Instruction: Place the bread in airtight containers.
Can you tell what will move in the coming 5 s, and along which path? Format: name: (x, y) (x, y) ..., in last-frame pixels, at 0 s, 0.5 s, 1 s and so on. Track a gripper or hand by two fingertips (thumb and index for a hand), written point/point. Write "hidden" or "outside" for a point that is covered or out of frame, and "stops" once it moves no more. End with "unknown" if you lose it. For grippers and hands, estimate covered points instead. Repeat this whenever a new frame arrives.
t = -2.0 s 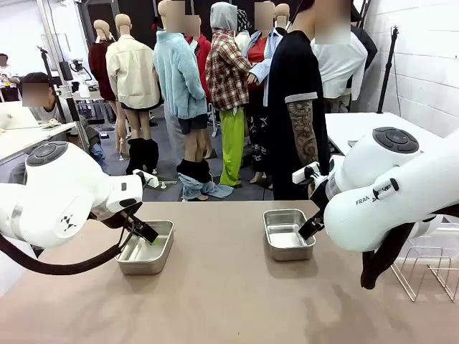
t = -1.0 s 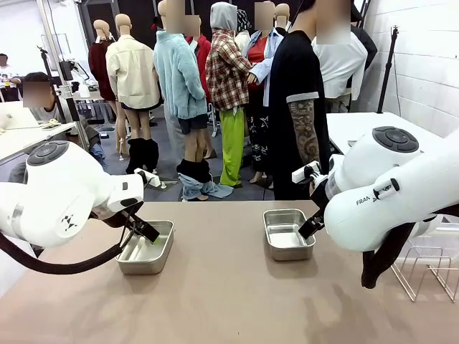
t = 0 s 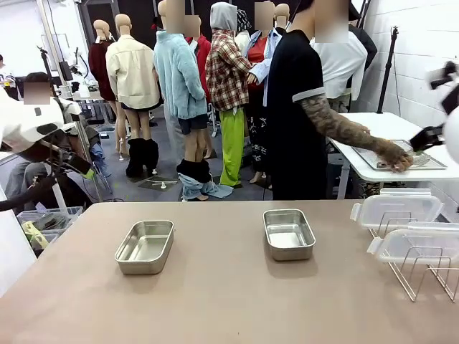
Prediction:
metal baking tray: (395, 154) (384, 152) (346, 146) (287, 153) (234, 161) (224, 166) (224, 169) (224, 169) (228, 168) (229, 168) (232, 168)
metal tongs: (403, 161) (387, 157) (337, 151) (250, 154) (202, 159) (193, 163) (193, 166) (194, 166) (197, 165) stops
croissant: hidden hidden (345, 139) (283, 148) (232, 156) (223, 161) (223, 164) (224, 164) (228, 163) stops
croissant: hidden hidden (351, 133) (308, 143) (264, 155) (255, 160) (256, 163) (257, 163) (260, 163) (262, 163) (264, 163)
hand on the left: (412, 158)/(406, 169) (397, 150)/(394, 165) (334, 143)/(332, 159) (241, 147)/(239, 163) (185, 149)/(180, 164) (174, 151)/(169, 168) (174, 155)/(169, 171) (175, 156)/(171, 171) (177, 154)/(173, 169) (179, 153)/(176, 168) (182, 152)/(177, 168)
hand on the right: (369, 130)/(370, 136) (375, 123)/(373, 133) (362, 116)/(362, 130) (331, 124)/(331, 143) (291, 136)/(289, 159) (282, 141)/(281, 166) (284, 143)/(283, 168) (285, 144)/(283, 169) (288, 145)/(286, 169) (289, 146)/(288, 169) (292, 146)/(290, 169)
robot's left gripper: (88, 176)/(60, 166) (77, 175)/(47, 168) (80, 175)/(50, 167) (80, 175)/(50, 167) (80, 175)/(50, 167) (80, 175)/(50, 167) (80, 175)/(50, 167) (80, 175)/(50, 167) (80, 175)/(50, 167) (111, 175)/(83, 167) (128, 204)/(99, 204)
robot's right gripper: outside/(424, 153) outside outside outside outside outside outside outside outside (424, 139)/(385, 148) (367, 200)/(335, 203)

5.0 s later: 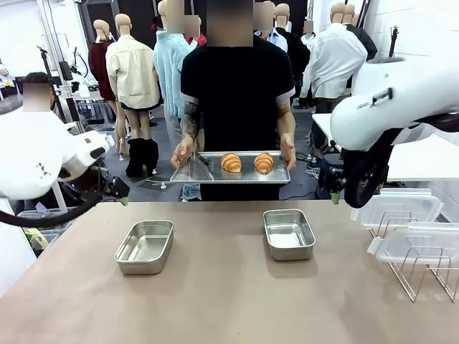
steel container: (145, 248) (145, 248) (145, 248) (145, 248) (145, 248) (145, 248) (147, 247) (146, 247) (146, 243) (143, 223) (139, 212)
steel container: (288, 235) (288, 235) (288, 235) (288, 235) (288, 235) (289, 235) (295, 236) (295, 236) (296, 233) (300, 216) (302, 208)
metal baking tray: (232, 168) (232, 167) (223, 169) (224, 170) (224, 171) stops
metal tongs: (200, 165) (200, 164) (189, 167) (190, 168) stops
croissant: (231, 163) (231, 162) (222, 164) (223, 165) (224, 166) stops
croissant: (264, 163) (265, 162) (255, 163) (256, 164) (257, 166) stops
hand on the left: (182, 152)/(177, 168) (182, 151)/(177, 167) (172, 155)/(167, 171) (174, 155)/(168, 172) (175, 155)/(170, 172) (177, 156)/(171, 172) (177, 156)/(171, 173) (178, 156)/(171, 173) (178, 157)/(171, 173) (178, 157)/(171, 173) (186, 158)/(174, 172)
hand on the right: (292, 146)/(290, 169) (293, 145)/(290, 168) (281, 144)/(281, 168) (281, 147)/(282, 169) (281, 149)/(283, 171) (280, 151)/(284, 172) (280, 152)/(285, 173) (280, 152)/(285, 174) (280, 153)/(285, 175) (279, 153)/(285, 175) (279, 160)/(285, 176)
robot's left gripper: (128, 204)/(99, 204) (132, 209)/(103, 209) (138, 222)/(110, 223) (148, 234)/(121, 235) (149, 243)/(122, 244) (144, 243)/(130, 244) (138, 243)/(136, 243) (137, 243)/(136, 244) (137, 243)/(137, 244) (138, 226)/(137, 226) (124, 194)/(123, 194)
robot's right gripper: (367, 200)/(335, 203) (365, 204)/(333, 207) (332, 209)/(303, 213) (319, 221)/(292, 225) (320, 226)/(294, 229) (313, 229)/(300, 231) (309, 231)/(307, 231) (309, 231)/(307, 231) (309, 231)/(307, 231) (313, 215)/(311, 215) (319, 197)/(318, 197)

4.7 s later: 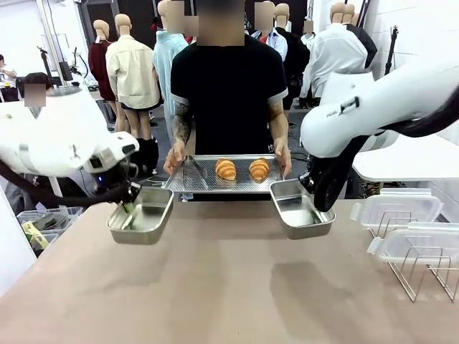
steel container: (141, 216) (138, 209) (136, 204) stops
metal baking tray: (224, 174) (224, 174) (223, 175) (219, 177) (217, 177) (220, 175) (228, 175) (235, 175) (241, 174) (235, 170) (225, 168)
metal tongs: (193, 171) (192, 170) (190, 169) (198, 160) (205, 155) (209, 151) (233, 150) (275, 169) (238, 145) (208, 150) (194, 161)
croissant: (225, 169) (224, 169) (222, 169) (218, 172) (215, 171) (222, 160) (250, 164) (293, 200) (295, 206) stops
croissant: (259, 169) (258, 169) (256, 170) (252, 171) (251, 170) (253, 170) (260, 169) (268, 168) (273, 167) (267, 165) (256, 163)
hand on the left: (178, 158)/(171, 173) (191, 159)/(175, 170) (198, 161)/(179, 168) (200, 153)/(186, 161) (203, 146)/(191, 155) (206, 140)/(195, 150) (227, 135)/(216, 146) (266, 143)/(253, 156) (231, 127)/(217, 141) (205, 140)/(192, 151) (192, 153)/(180, 163)
hand on the right: (279, 153)/(285, 176) (279, 164)/(285, 176) (278, 173)/(284, 177) (274, 173)/(282, 177) (273, 172)/(280, 176) (276, 172)/(282, 176) (282, 172)/(287, 175) (289, 170)/(294, 173) (295, 169)/(300, 171) (289, 167)/(294, 170) (278, 164)/(283, 168)
robot's left gripper: (130, 208)/(129, 208) (125, 197)/(124, 197) stops

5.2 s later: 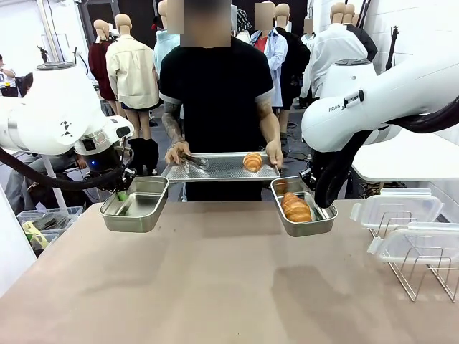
steel container: (303, 206) (303, 206) (303, 208) (300, 218) (297, 229) (294, 232) stops
croissant: (296, 209) (296, 209) (295, 210) (293, 220) (290, 230) (287, 233) stops
robot's right gripper: (319, 200)/(318, 200) (319, 200)/(318, 200) (319, 200)/(318, 200) (318, 207)/(317, 207) (312, 224)/(311, 224) (311, 224)/(304, 224) (319, 220)/(297, 220) (323, 212)/(295, 213) (336, 194)/(305, 197) (398, 166)/(361, 173) (453, 164)/(413, 168)

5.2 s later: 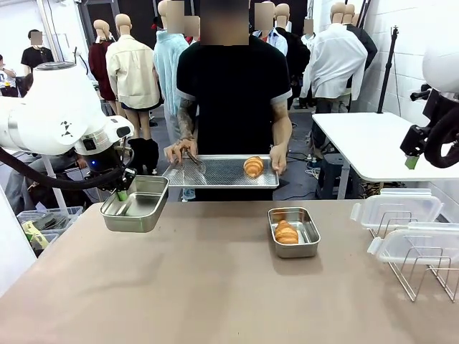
metal tongs: (190, 163) (210, 146) (232, 145) (224, 147) (212, 148) (200, 150) (174, 157) (153, 163) (166, 163) (179, 162) (185, 163)
croissant: (253, 167) (250, 166) (244, 167) (235, 165) (222, 167) (208, 170) (175, 185) (145, 199) (144, 201) (144, 204) (143, 205)
hand on the left: (194, 155)/(180, 162) (211, 138)/(198, 146) (229, 133)/(217, 142) (220, 132)/(211, 141) (211, 135)/(200, 144) (201, 138)/(189, 146) (181, 147)/(165, 151) (164, 154)/(146, 156) (174, 154)/(156, 157) (183, 154)/(167, 159) (188, 155)/(173, 160)
hand on the right: (275, 169)/(280, 173) (272, 168)/(278, 172) (267, 167)/(273, 171) (266, 168)/(272, 172) (267, 166)/(273, 170) (269, 165)/(274, 169) stops

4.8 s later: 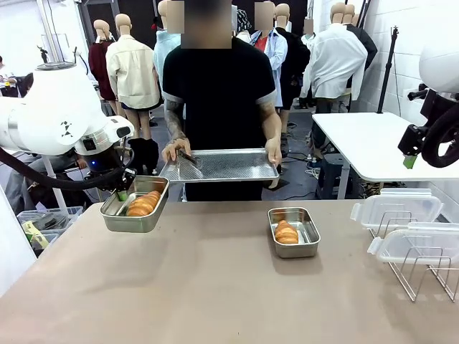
steel container: (136, 204) (136, 204) (136, 204) (130, 217) (131, 237) (131, 244) stops
metal baking tray: (219, 166) (216, 168) (216, 168) (226, 166) (228, 165) (228, 165) (226, 165) (225, 165) (224, 165) (261, 157) (311, 142)
metal tongs: (186, 162) (184, 164) (183, 164) (193, 162) (196, 160) (196, 160) (195, 160) (194, 160) (193, 160) (229, 154) (301, 141)
croissant: (143, 205) (143, 205) (143, 205) (138, 218) (139, 238) (138, 246) stops
hand on the left: (189, 154)/(174, 160) (187, 156)/(171, 161) (186, 156)/(171, 161) (199, 155)/(181, 160) (191, 148)/(179, 156) (186, 148)/(176, 158) (184, 148)/(175, 159) (183, 148)/(173, 159) (182, 148)/(173, 158) (217, 146)/(209, 159) (285, 136)/(287, 153)
hand on the right: (272, 161)/(277, 166) (270, 164)/(275, 169) (270, 164)/(275, 168) (280, 159)/(285, 166) (283, 160)/(287, 166) (283, 160)/(288, 167) (282, 160)/(286, 168) (281, 160)/(285, 168) (280, 159)/(285, 168) (300, 145)/(305, 151) (318, 128)/(326, 132)
robot's left gripper: (125, 199)/(124, 199) (125, 199)/(124, 199) (125, 199)/(124, 199) (119, 213)/(118, 213) (121, 236)/(120, 236) (120, 240)/(118, 240) (127, 230)/(113, 231) (122, 216)/(95, 215) (87, 199)/(56, 199) (72, 201)/(41, 202) (72, 197)/(41, 198)

